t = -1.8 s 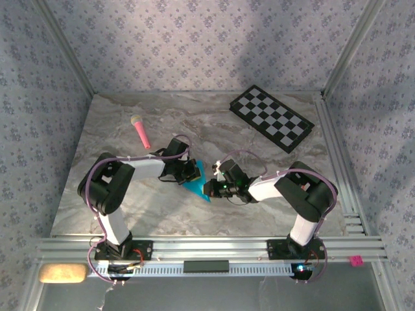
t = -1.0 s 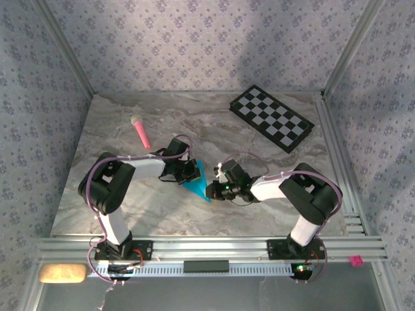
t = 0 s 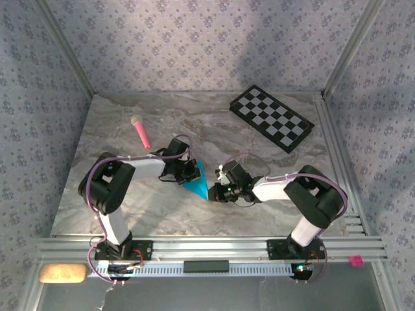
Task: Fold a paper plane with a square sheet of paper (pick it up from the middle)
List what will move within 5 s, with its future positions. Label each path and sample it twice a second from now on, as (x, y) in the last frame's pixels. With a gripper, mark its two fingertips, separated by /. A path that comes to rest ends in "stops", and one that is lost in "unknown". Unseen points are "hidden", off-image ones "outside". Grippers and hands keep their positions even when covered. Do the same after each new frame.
robot's right gripper: (208, 197)/(209, 198) (208, 198)/(210, 198) (209, 199)/(211, 199) (210, 199)/(211, 199) (211, 200)/(212, 200) (213, 202)/(213, 202) (213, 200)/(217, 200) (201, 192)/(201, 192) (203, 197)/(203, 197) (208, 201)/(208, 201) (211, 200)/(211, 200)

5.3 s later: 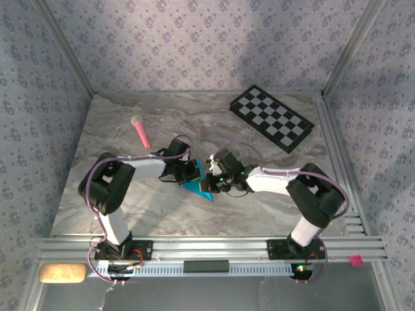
robot's left gripper: (199, 177)/(199, 177) (199, 177)/(199, 177) (199, 175)/(199, 175) (200, 179)/(201, 178) (198, 180)/(198, 180) (193, 171)/(193, 170) (187, 167)/(187, 167) (181, 158)/(182, 158) (191, 160)/(192, 159) (195, 177)/(196, 177) (195, 177)/(195, 177)

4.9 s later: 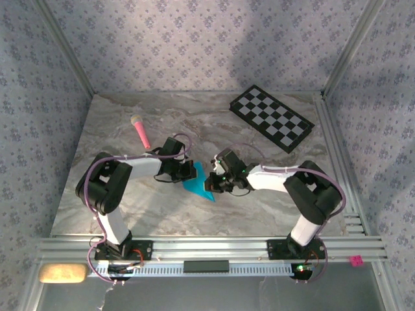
robot's left gripper: (195, 177)/(195, 177) (195, 177)/(195, 177) (194, 176)/(195, 176) (194, 176)/(195, 176) (198, 173)/(198, 173) (199, 185)/(199, 185) (201, 185)/(202, 185) (196, 181)/(197, 181) (189, 172)/(190, 172) (184, 165)/(184, 165) (179, 159)/(180, 158)
robot's right gripper: (205, 189)/(205, 189) (209, 197)/(209, 197) (207, 189)/(207, 189) stops

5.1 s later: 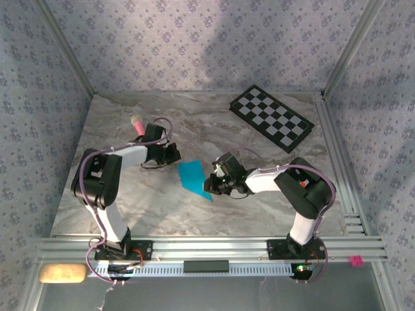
robot's left gripper: (180, 158)/(180, 158) (197, 180)/(197, 180) (202, 185)/(203, 185) (201, 186)/(202, 186) (191, 175)/(191, 175) (180, 160)/(180, 160) (196, 170)/(196, 170) (194, 175)/(194, 175) stops
robot's right gripper: (205, 190)/(205, 190) (205, 190)/(205, 190) (205, 190)/(205, 190) (205, 190)/(205, 190) (205, 190)/(205, 190) (205, 190)/(205, 190) (206, 191)/(206, 191) (203, 188)/(203, 188) (202, 188)/(202, 188) (211, 193)/(214, 194) (213, 195)/(218, 197)

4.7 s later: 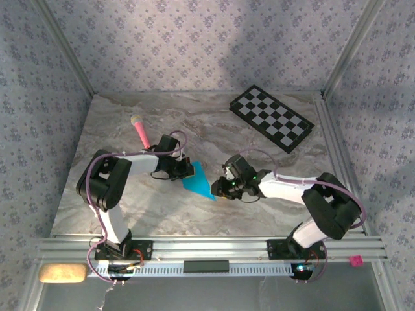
blue folded paper: (195, 180) (195, 180) (195, 180) (194, 180) (194, 180) (201, 175) (215, 165) (230, 156) (228, 160) (219, 169) (216, 172)
robot's left gripper: (193, 175)/(194, 174) (193, 175)/(194, 174) (193, 175)/(194, 174) (193, 175)/(194, 174) (193, 175)/(194, 174) (190, 169)/(195, 167) (183, 155)/(191, 152) (171, 154)/(179, 152) (160, 155)/(170, 151) (152, 155)/(162, 150) (150, 158)/(161, 152)
robot's right gripper: (212, 193)/(217, 194) (214, 198)/(218, 199) (211, 196)/(215, 198) (209, 194)/(212, 196) (209, 194)/(210, 194) (213, 191)/(213, 191) (227, 182)/(227, 182) (242, 174)/(242, 174) (248, 170)/(248, 170) (227, 186)/(227, 186) (210, 191)/(217, 188)

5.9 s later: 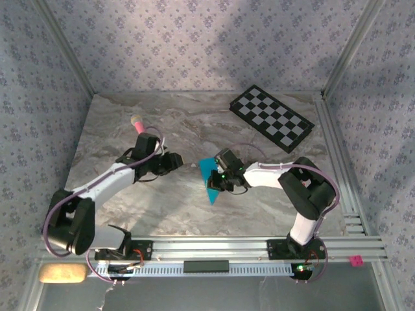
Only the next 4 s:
robot's left gripper: (179, 165)/(183, 163) (196, 166)/(197, 165) (204, 168)/(204, 168) (203, 169)/(203, 169) (203, 172)/(203, 172) stops
robot's right gripper: (209, 187)/(209, 187) (204, 187)/(205, 187) (202, 186)/(202, 187) (207, 177)/(209, 178) (219, 176)/(224, 180) (218, 180)/(221, 183) (214, 176)/(218, 179) (213, 174)/(216, 176) (213, 175)/(215, 176)

